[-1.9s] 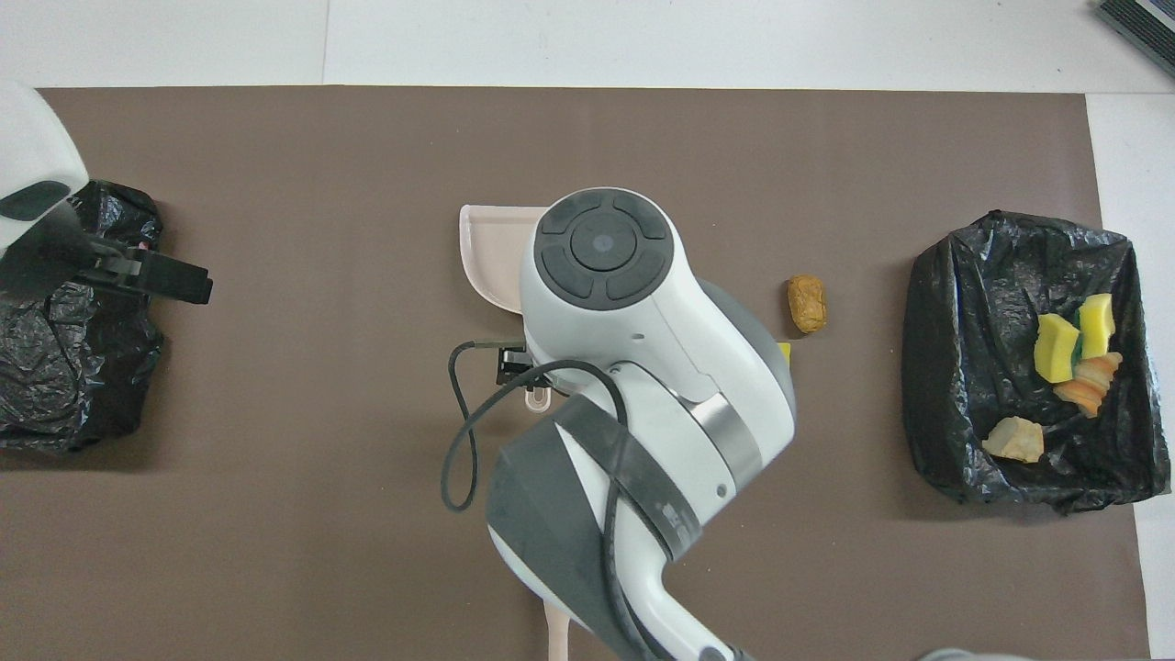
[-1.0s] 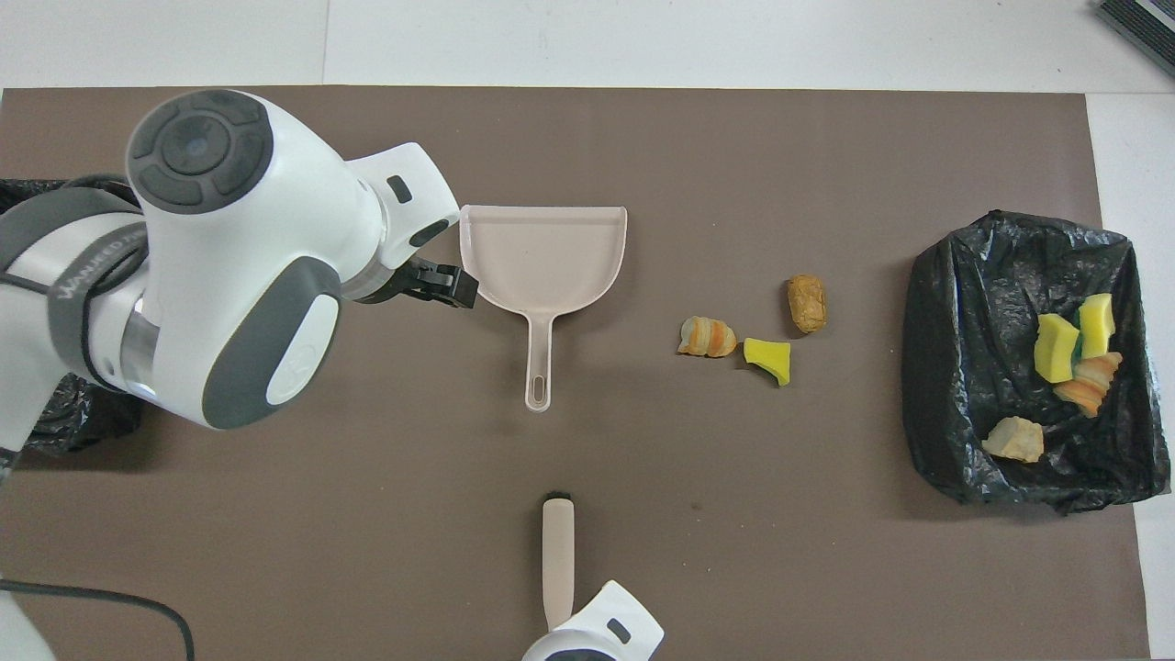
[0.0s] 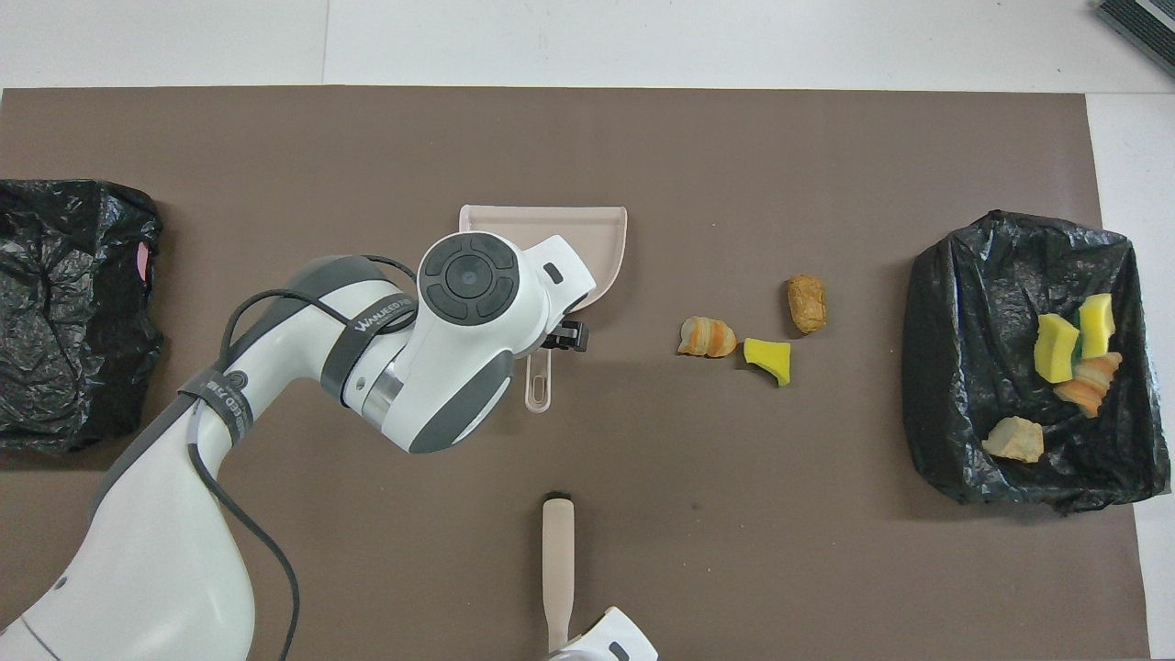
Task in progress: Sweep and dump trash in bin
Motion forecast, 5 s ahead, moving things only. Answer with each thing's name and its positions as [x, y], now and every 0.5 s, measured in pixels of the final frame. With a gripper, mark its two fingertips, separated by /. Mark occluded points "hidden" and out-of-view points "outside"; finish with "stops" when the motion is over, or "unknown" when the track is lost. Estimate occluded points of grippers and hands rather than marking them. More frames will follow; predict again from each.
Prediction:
beige dustpan: [542, 275] [542, 275] [547, 269] [544, 273] [546, 299] [554, 326] [567, 345] [568, 369] stops
beige hand brush: [558, 593] [566, 574] [623, 551] [745, 485] [835, 392] [871, 333] [821, 367] [753, 392] [669, 402] [657, 387] [690, 370]
striped croissant piece: [707, 336] [707, 336] [707, 336] [707, 336] [707, 336] [707, 336] [707, 336] [674, 339] [598, 329] [573, 330] [566, 332]
brown nugget: [806, 303] [806, 303] [806, 303] [806, 303] [806, 303] [806, 303] [777, 316] [718, 329] [640, 333] [620, 335] [646, 335]
yellow sponge piece: [769, 358] [769, 358] [769, 358] [769, 358] [769, 358] [769, 358] [762, 364] [718, 378] hidden hidden [564, 373]
robot's left gripper: [561, 337]/[493, 327] [565, 345]/[502, 335] [545, 338]/[523, 334] [507, 339]/[487, 327] [480, 347]/[466, 328] [482, 355]/[475, 333] [497, 377]/[491, 354] [489, 400]/[484, 377] stops
robot's right gripper: outside [573, 655]/[553, 656] [635, 630]/[613, 631] [785, 574]/[762, 580] [884, 452]/[862, 457] [917, 383]/[895, 388] [855, 427]/[835, 430] [774, 451]/[755, 452] [672, 463]/[653, 461] [631, 447]/[613, 443] [709, 436]/[689, 437]

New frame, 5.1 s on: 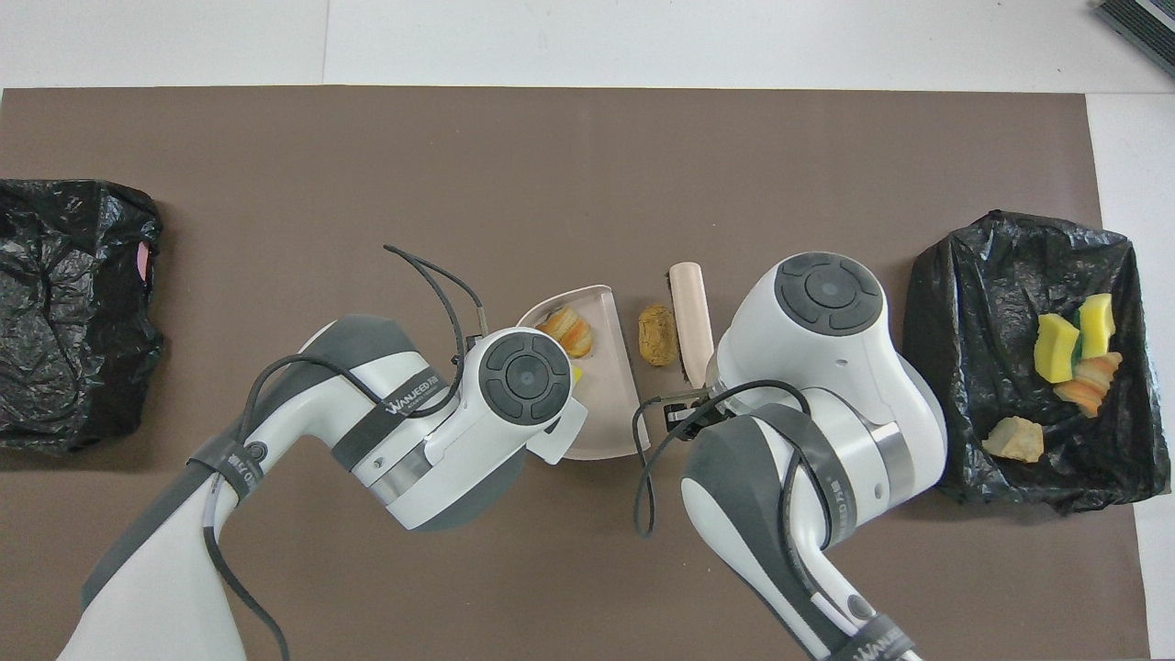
beige dustpan: [564, 376] [564, 377] [563, 378] [558, 378] [535, 368] [487, 338] [380, 307] [302, 297] [119, 310] hidden hidden
beige hand brush: [699, 369] [720, 364] [673, 383] [635, 403] [649, 420] [686, 442] [648, 501] [615, 524] [598, 549] stops
striped croissant piece: [566, 332] [565, 333] [563, 334] [558, 337] [537, 331] [485, 302] [390, 265] [317, 256] [124, 267] hidden hidden
brown nugget: [655, 334] [663, 339] [635, 347] hidden [529, 393] [482, 374] [377, 347] [299, 341] [110, 357] hidden hidden
yellow sponge piece: [564, 373] [563, 373] [562, 375] hidden hidden [461, 325] [362, 297] [284, 289] [100, 305] hidden hidden
robot's left gripper: [482, 406]/[478, 383] [481, 407]/[477, 384] [478, 409]/[474, 386] [475, 408]/[471, 385] [450, 395]/[446, 372] [389, 363]/[386, 338] [275, 329]/[272, 303] [68, 329]/[66, 300] outside outside outside
robot's right gripper: [722, 434]/[702, 436] [763, 418]/[745, 424] [685, 447]/[667, 451] [629, 480]/[611, 483] [668, 493]/[647, 493] [692, 530]/[670, 526] [645, 580]/[623, 575] [594, 615]/[573, 612] [601, 636]/[581, 634] [607, 634]/[588, 634] [622, 627]/[577, 626]

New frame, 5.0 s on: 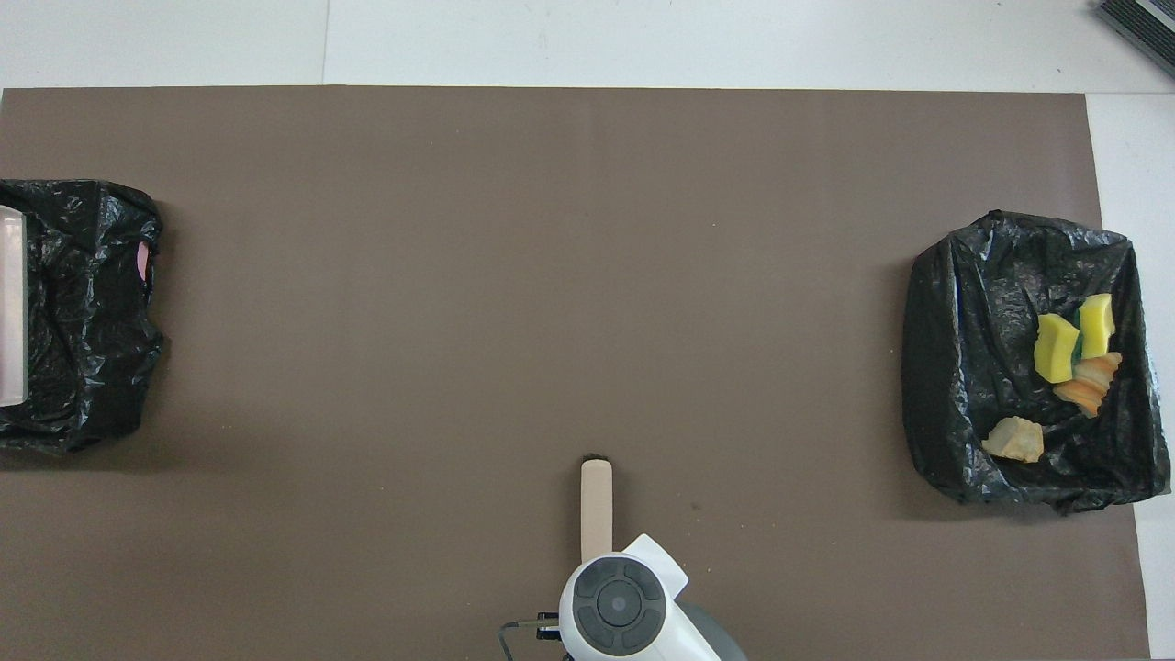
beige dustpan: hidden hidden hidden hidden hidden hidden hidden [4, 268] [127, 243] [263, 225] [458, 240]
yellow sponge piece: hidden hidden hidden hidden [0, 303] hidden hidden hidden hidden hidden [11, 279]
robot's left gripper: outside outside outside outside outside outside outside outside [42, 293]/[26, 267] [265, 303]/[243, 287] [438, 323]/[414, 317]
robot's right gripper: [622, 627]/[577, 626] [638, 573]/[567, 568] [672, 490]/[599, 480] [758, 402]/[679, 387] [926, 348]/[835, 331] [1023, 339]/[917, 324] [1171, 369]/[1050, 359] outside/[1133, 367] outside/[1104, 379] outside/[1087, 388] outside/[1076, 387]

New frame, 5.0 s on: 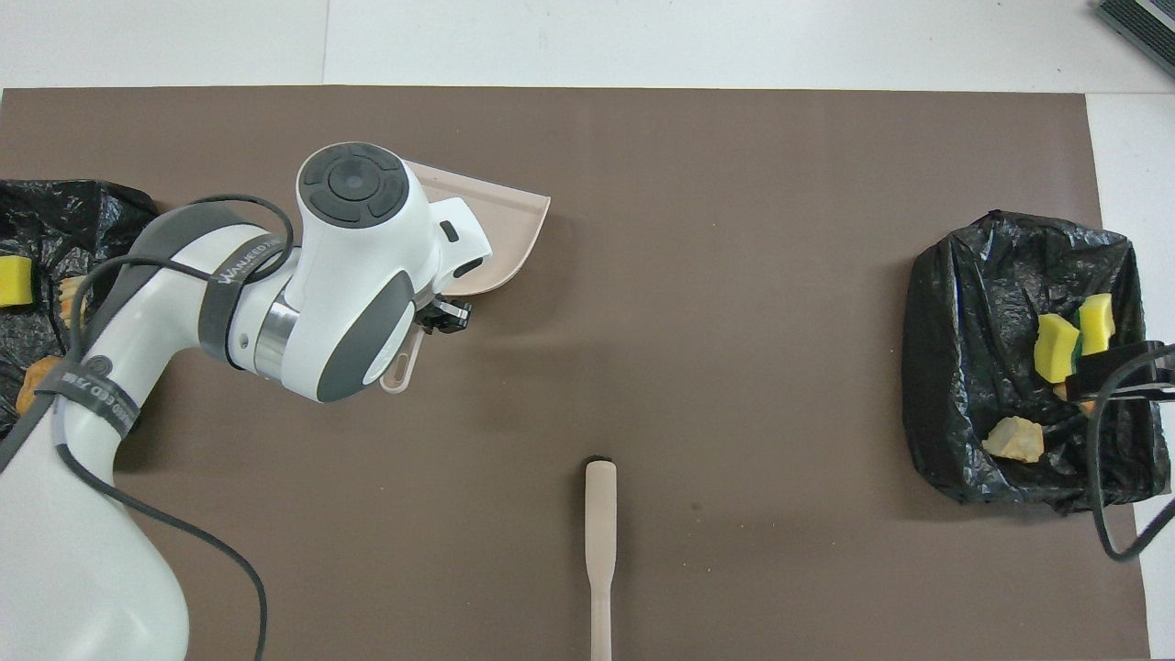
beige dustpan: [459, 241] [527, 247] [578, 258] [607, 277] [587, 259] stops
robot's left gripper: [438, 323]/[414, 317] [538, 330]/[514, 329] [602, 341]/[579, 341] [605, 343]/[582, 342] [608, 321]/[570, 321] [610, 305]/[541, 304] [519, 281]/[441, 284] [364, 276]/[270, 275] [226, 299]/[122, 293] [176, 338]/[68, 330] [145, 345]/[36, 336]
robot's right gripper: outside/[1076, 387] outside/[1069, 361] outside/[1069, 350] outside/[1067, 346] stops

